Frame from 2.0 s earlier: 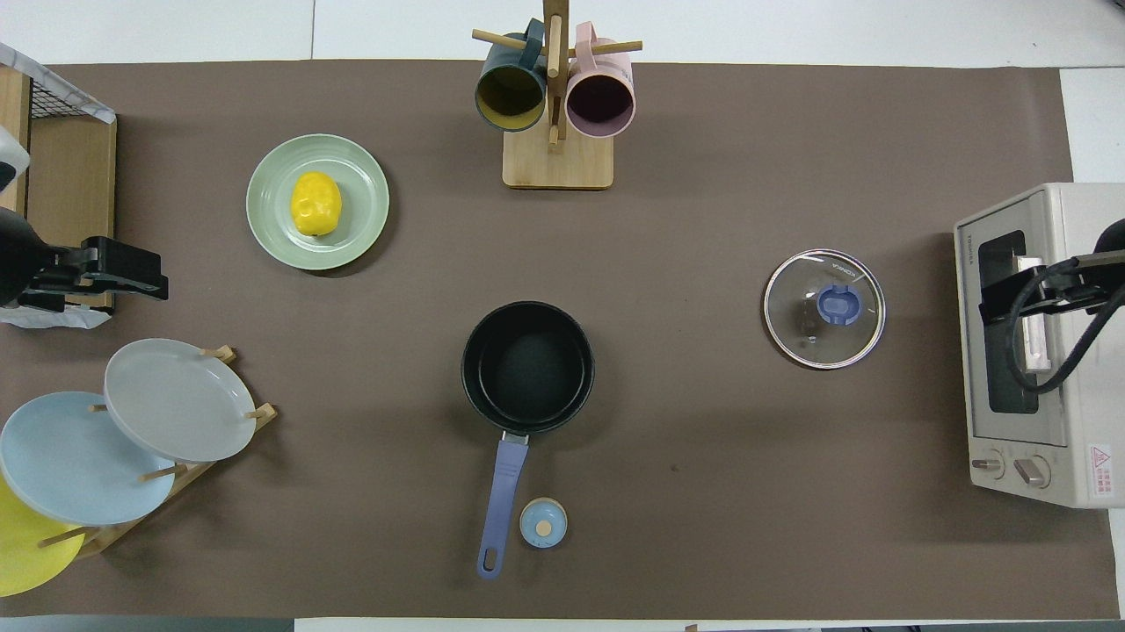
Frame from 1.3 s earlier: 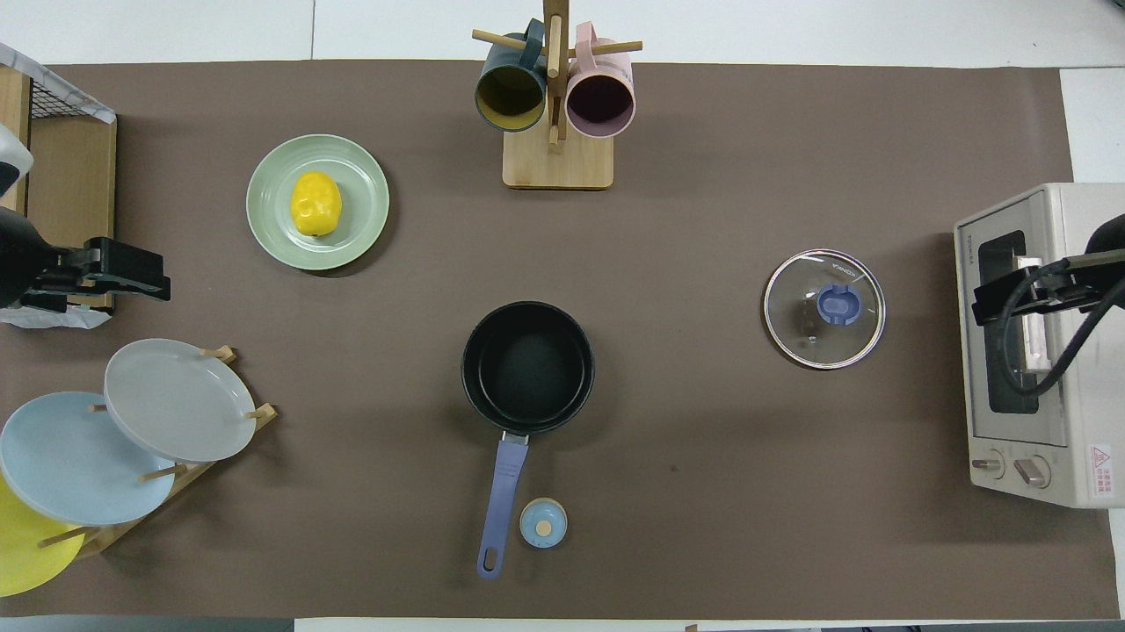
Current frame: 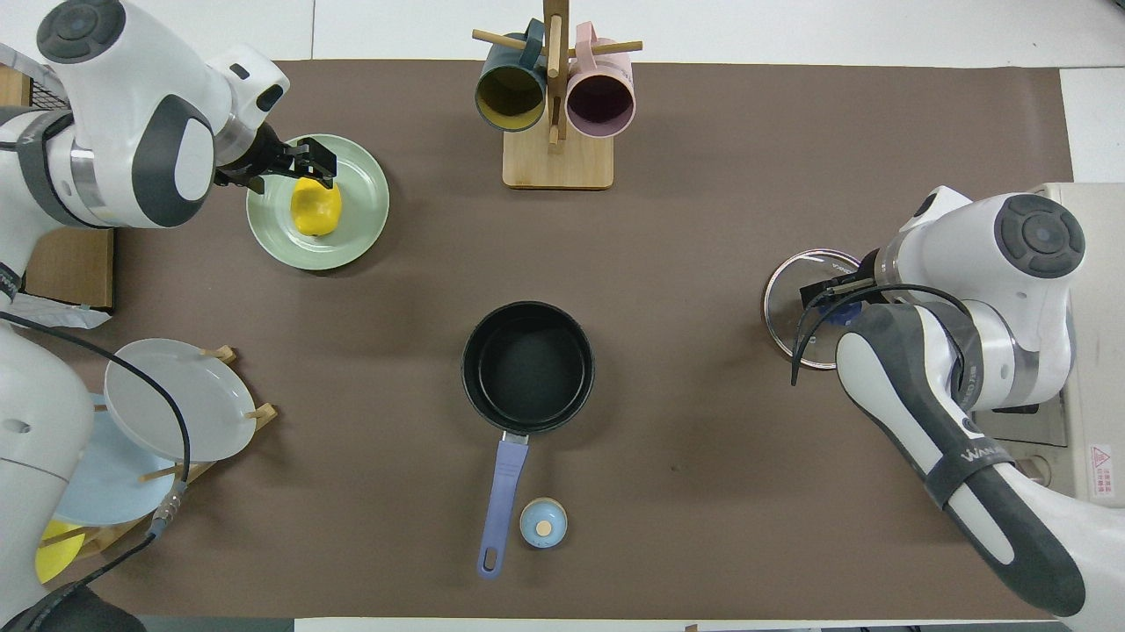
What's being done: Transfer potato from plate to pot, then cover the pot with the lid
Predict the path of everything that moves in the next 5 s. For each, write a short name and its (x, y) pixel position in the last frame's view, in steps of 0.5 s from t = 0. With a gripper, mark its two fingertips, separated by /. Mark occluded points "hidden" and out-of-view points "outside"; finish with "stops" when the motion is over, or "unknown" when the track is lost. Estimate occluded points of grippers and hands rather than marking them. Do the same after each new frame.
yellow potato: (316, 204) (316, 204) (313, 205) (327, 201) (449, 303) (513, 367) (530, 383) stops
glass lid with blue knob: (824, 309) (824, 309) (824, 309) (820, 308) (810, 301) (789, 297) (782, 297) (777, 298) (775, 298) (714, 302) (619, 343)
robot's left gripper: (323, 179)/(260, 185) (333, 182)/(271, 184) (335, 194)/(289, 194) (336, 166)/(292, 170) (484, 284)/(431, 294) (538, 355)/(493, 361) (551, 366)/(509, 372) (554, 370)/(512, 374) (533, 330)/(465, 340) (340, 238)/(254, 246) (213, 221)/(127, 226)
robot's right gripper: (874, 286)/(811, 298) (864, 293)/(805, 305) (860, 298)/(807, 309) (852, 299)/(811, 308) (837, 287)/(795, 298) (811, 282)/(767, 293) (812, 283)/(768, 293) (805, 283)/(762, 294) (805, 283)/(762, 294) (752, 289)/(704, 299) (592, 365)/(539, 367)

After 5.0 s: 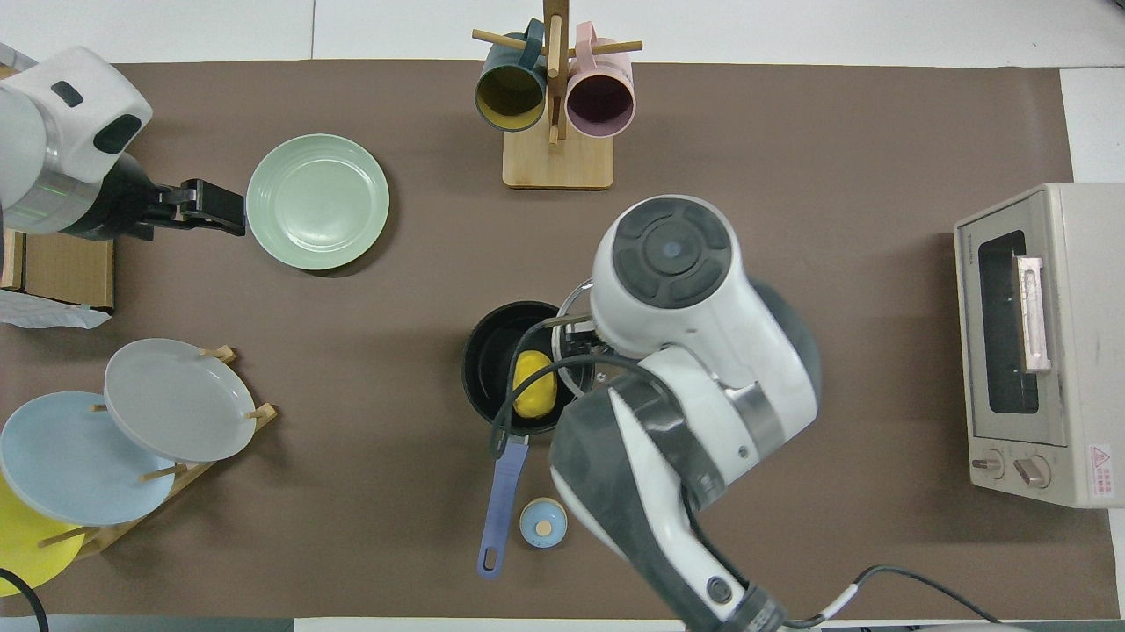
glass lid with blue knob: (621, 342) (562, 360) (535, 368) (528, 369) (526, 367) (526, 367) hidden (526, 367) stops
robot's left gripper: (214, 221)/(128, 226) (194, 245)/(104, 250) (156, 274)/(58, 279) (156, 260)/(58, 266) (154, 261)/(55, 266) (154, 261)/(55, 266) (154, 272)/(56, 275) (154, 280)/(56, 281) stops
robot's right gripper: (594, 364)/(542, 366) (573, 366)/(524, 367) (561, 369)/(513, 372) (555, 368)/(507, 371) (547, 364)/(499, 368) (550, 360)/(503, 366) (569, 360)/(500, 368) (630, 337)/(550, 338) (809, 295)/(721, 307) (1027, 306)/(922, 320) (1060, 300)/(956, 310)

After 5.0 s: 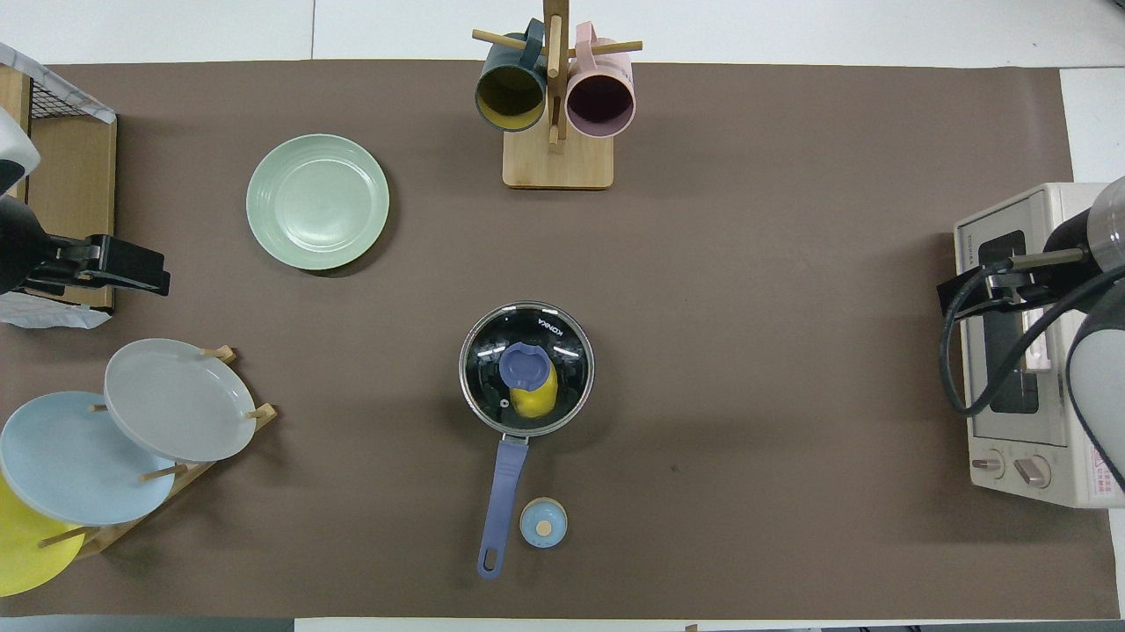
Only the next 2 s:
robot's right gripper: (1060, 301)/(955, 310) (1082, 298)/(978, 303) stops

